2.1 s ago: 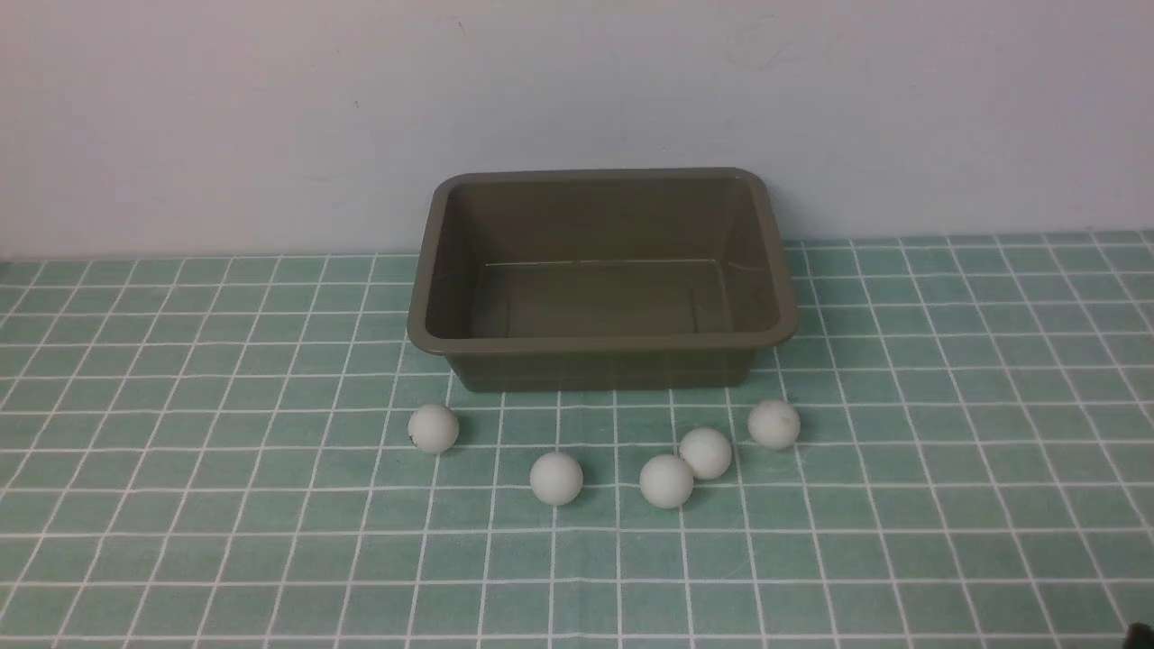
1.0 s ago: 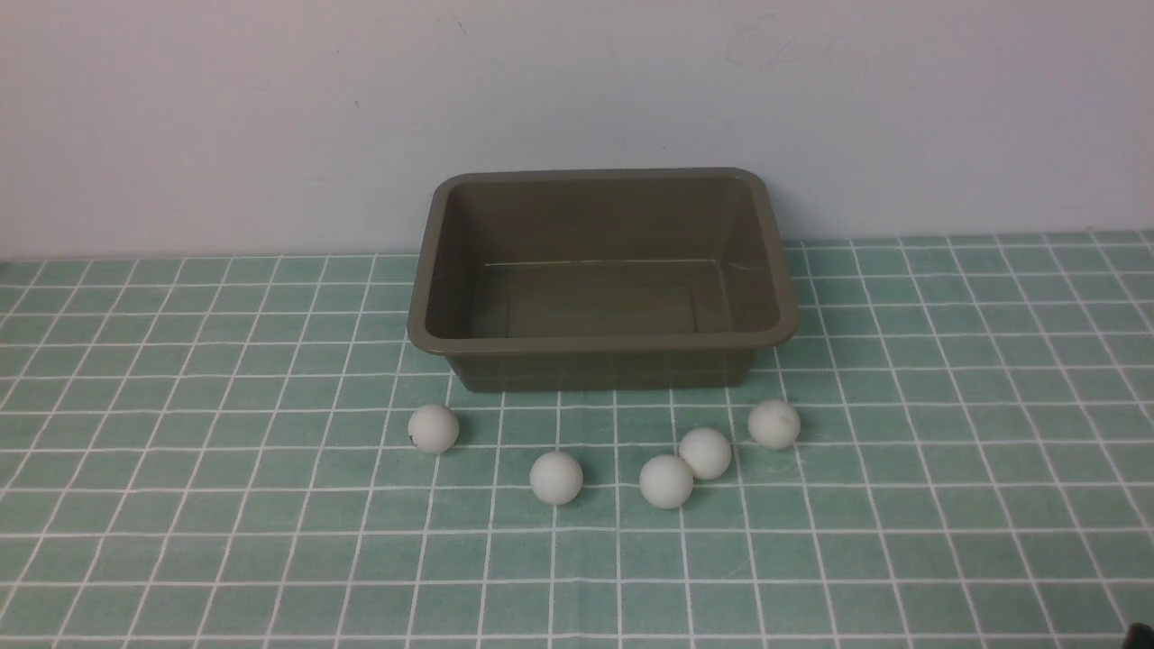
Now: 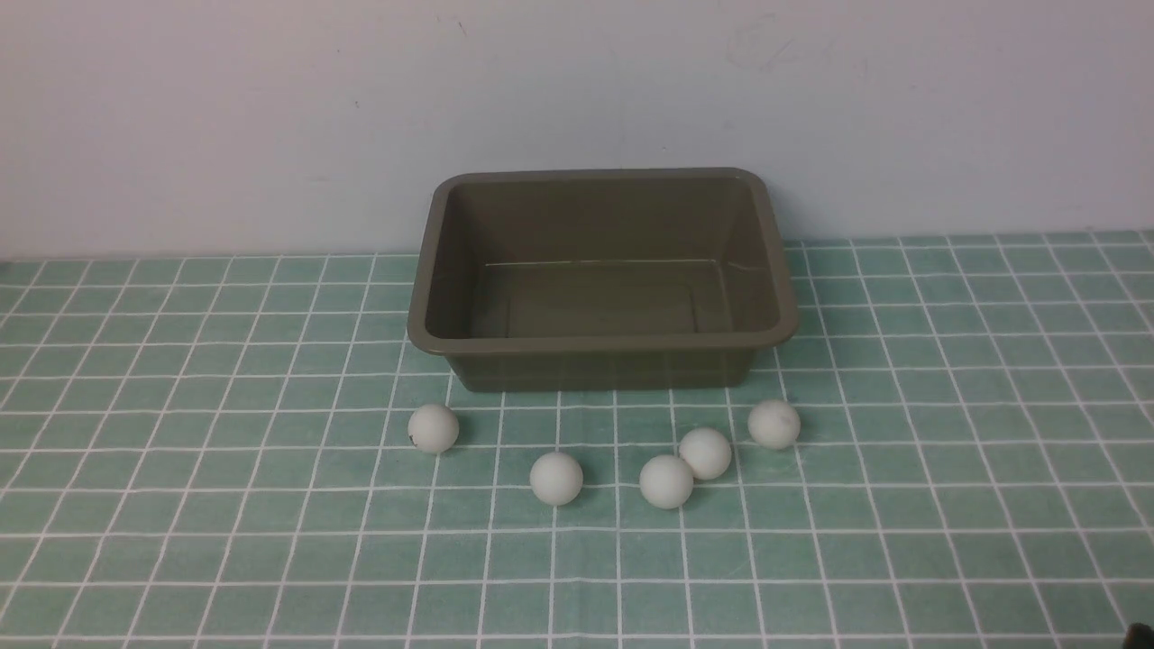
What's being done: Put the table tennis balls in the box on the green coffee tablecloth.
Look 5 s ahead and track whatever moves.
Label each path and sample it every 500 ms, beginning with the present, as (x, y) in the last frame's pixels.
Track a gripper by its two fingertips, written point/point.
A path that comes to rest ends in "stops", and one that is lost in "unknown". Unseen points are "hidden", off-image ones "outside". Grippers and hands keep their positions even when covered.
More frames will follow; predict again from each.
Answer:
white table tennis ball: (433, 427) (433, 427) (433, 427) (433, 427) (433, 427) (433, 427) (433, 427) (433, 427) (433, 427) (459, 400) (503, 354)
robot's left gripper: outside outside (64, 614)/(92, 599) (120, 601)/(144, 590) (158, 588)/(197, 604) (142, 494)/(182, 515) (208, 408)/(249, 431) (291, 372)/(335, 386) (406, 384)/(444, 400) (427, 411)/(464, 428) (477, 432)/(502, 448)

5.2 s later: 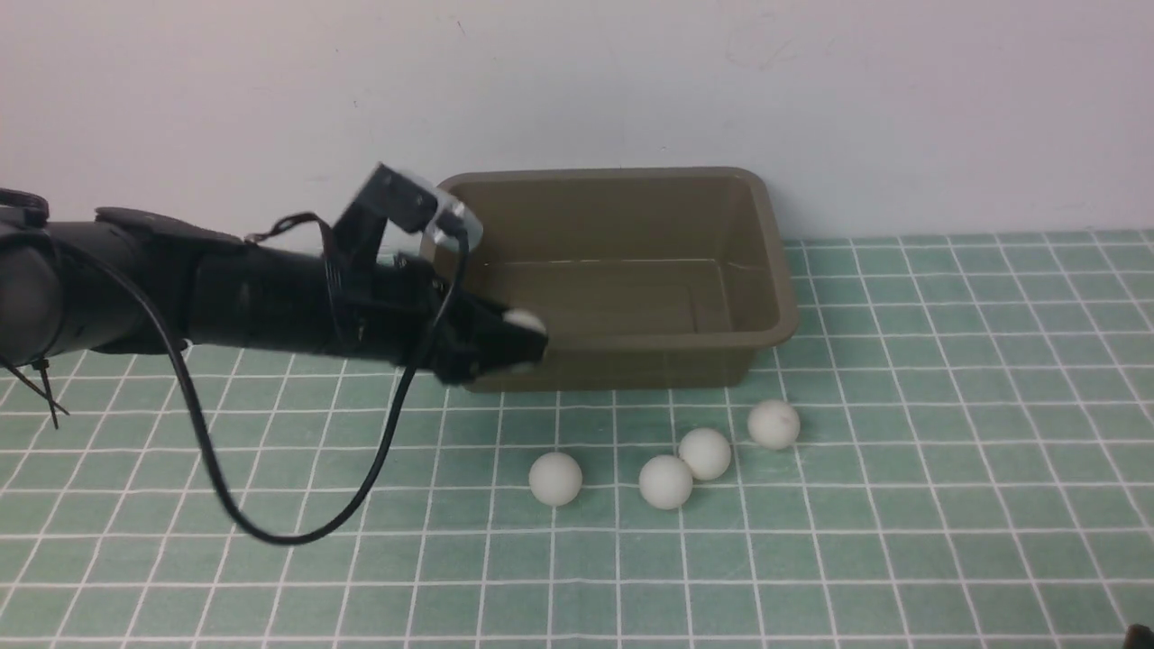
white table tennis ball: (521, 335) (491, 292) (547, 297) (600, 264) (659, 260) (700, 256) stops
white table tennis ball: (555, 478) (555, 478) (555, 478) (555, 478) hidden hidden hidden (553, 259) (543, 292) hidden (597, 297)
robot's left gripper: (517, 348)/(541, 367) (475, 249)/(517, 278) (471, 294)/(505, 318) (562, 472)/(592, 509) (556, 432)/(606, 469) (560, 488)/(593, 513) (546, 239)/(587, 264) (526, 204)/(581, 227) (613, 206)/(667, 234) (596, 432)/(636, 466) (644, 460)/(688, 501)

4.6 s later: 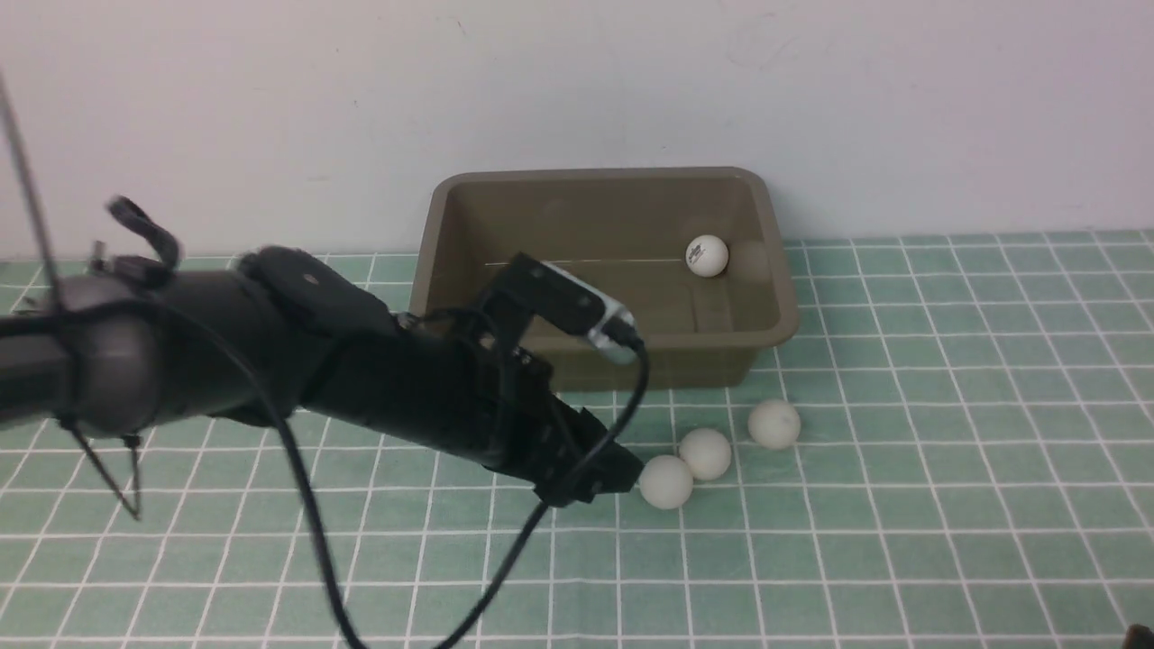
white table tennis ball: hidden (597, 297) (634, 308) (652, 313) hidden (662, 297) stops
white table tennis ball: (665, 480) (665, 480) (668, 480) (669, 481) hidden hidden (489, 288) hidden (499, 315) hidden (487, 339)
robot's left gripper: (610, 449)/(651, 481) (646, 447)/(689, 490) (665, 453)/(701, 502) (670, 470)/(693, 510) (660, 289)/(686, 334) (509, 193)/(545, 233) (550, 162)/(614, 193) (691, 309)/(739, 354) (679, 392)/(728, 428) (669, 447)/(714, 487) (680, 444)/(728, 488)

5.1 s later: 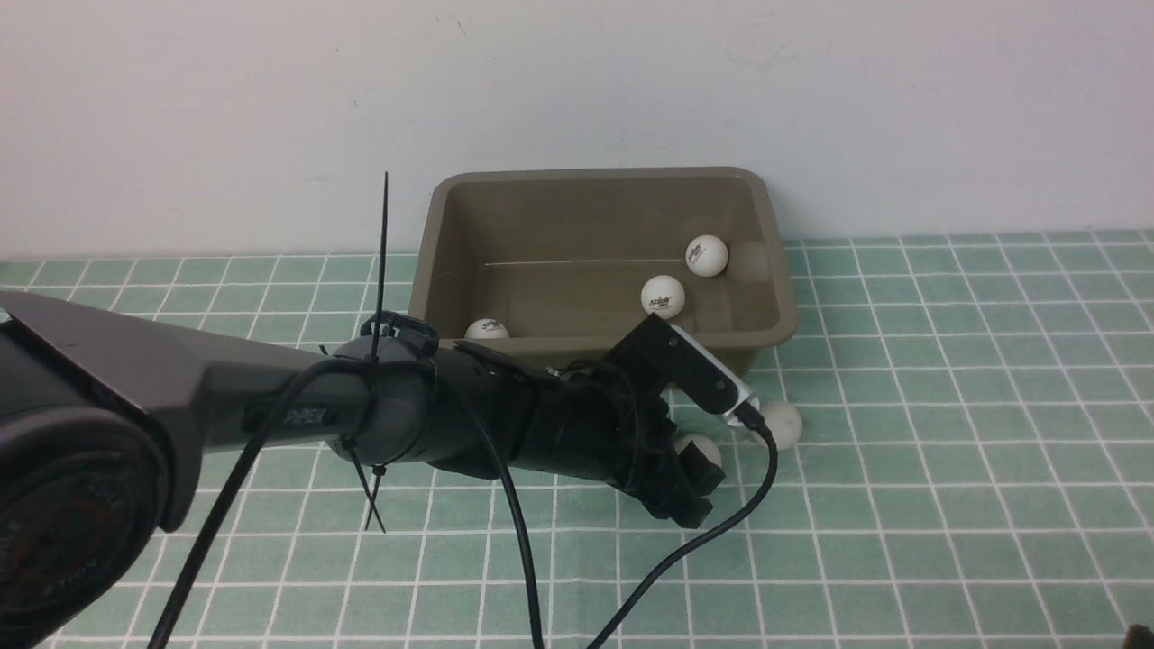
white table tennis ball: (696, 460) hidden hidden (516, 292) (499, 303) (493, 313) (494, 320) stops
robot's left gripper: (683, 445)/(729, 488) (745, 378)/(771, 416) (604, 180)/(632, 214) (489, 125)/(553, 159) (571, 115)/(613, 145) (315, 217)/(343, 236) (189, 170)/(220, 191) (199, 166)/(231, 185) (237, 158)/(268, 173) (249, 158)/(279, 175) (276, 140)/(306, 156)

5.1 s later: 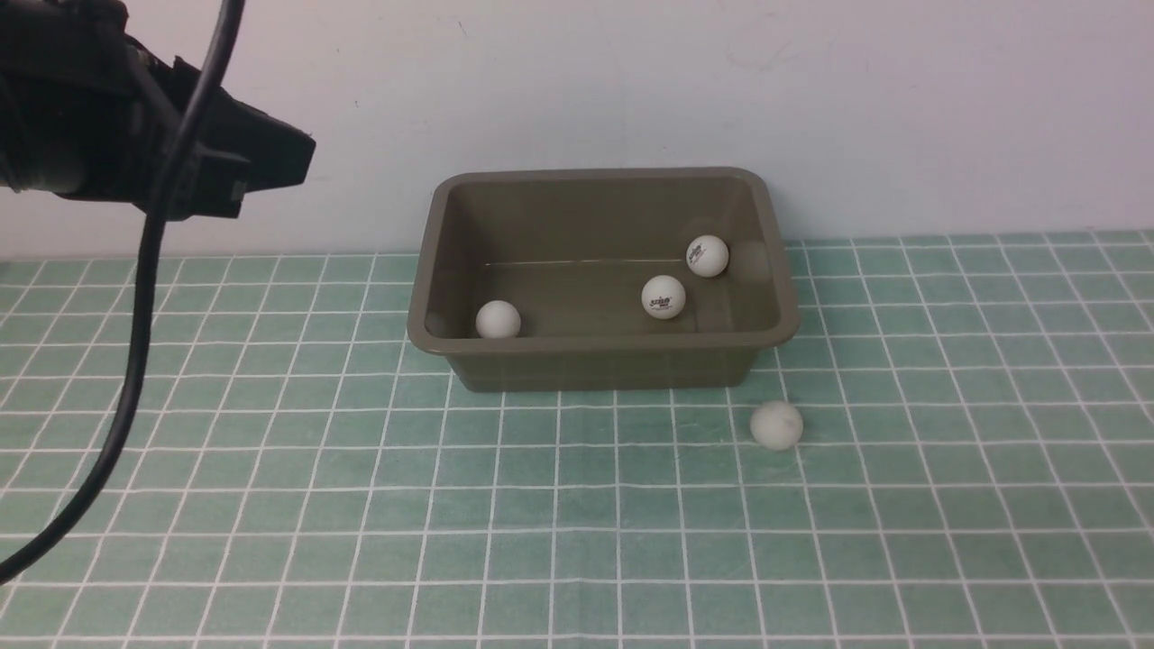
white table tennis ball: (664, 296) (664, 296) (664, 296) (664, 296) (664, 296) (664, 296) (664, 296) (664, 296) (664, 296) (664, 296) (646, 281)
white table tennis ball: (775, 425) (775, 425) (775, 425) (775, 425) (775, 425) (775, 425) (775, 425) hidden (725, 276) (699, 313) (682, 301)
robot's left gripper: (276, 139)/(306, 155) (273, 110)/(303, 129) (273, 109)/(303, 129) (273, 109)/(302, 130) (273, 109)/(302, 130) (273, 109)/(302, 130) (277, 120)/(305, 142) (278, 124)/(306, 146) (280, 134)/(308, 156) (286, 159)/(312, 182) (287, 162)/(312, 186)
robot's right gripper: outside outside (1080, 435)/(1149, 389) (952, 340)/(1006, 305) (865, 327)/(910, 307) (798, 379)/(837, 365) (742, 421)/(778, 398) (783, 421)/(813, 402) (780, 277)/(813, 260) (676, 246)/(711, 223) (878, 208)/(907, 163)

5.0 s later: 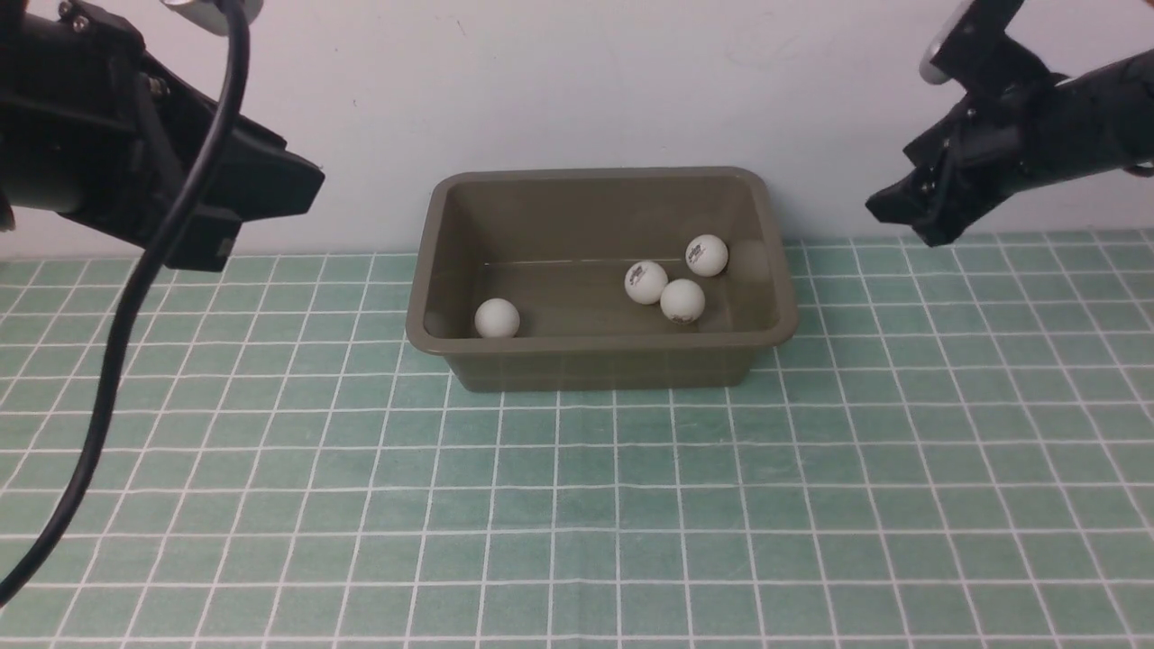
white table tennis ball: (646, 281) (618, 274) (608, 285) (606, 293) stops
white table tennis ball: (682, 301) (669, 283) (653, 294) (642, 313) (629, 324) (612, 331) (598, 330) (593, 328) stops
white table tennis ball: hidden hidden hidden hidden hidden (760, 205) (685, 244) (691, 273) (698, 303) (700, 306) (700, 296)
robot's left gripper: (287, 162)/(312, 186) (288, 171)/(313, 194) (289, 177)/(314, 201) (289, 181)/(314, 205) (290, 182)/(314, 206) (289, 182)/(314, 205) (304, 174)/(329, 197) (307, 172)/(331, 196) (324, 162)/(348, 184) (325, 161)/(349, 183) (331, 156)/(355, 178)
robot's right gripper: (878, 208)/(907, 163) (813, 297)/(826, 251) (782, 311)/(797, 270) (752, 325)/(765, 296) (833, 199)/(852, 171) (649, 252)/(664, 221) (779, 66)/(824, 32) outside outside outside outside

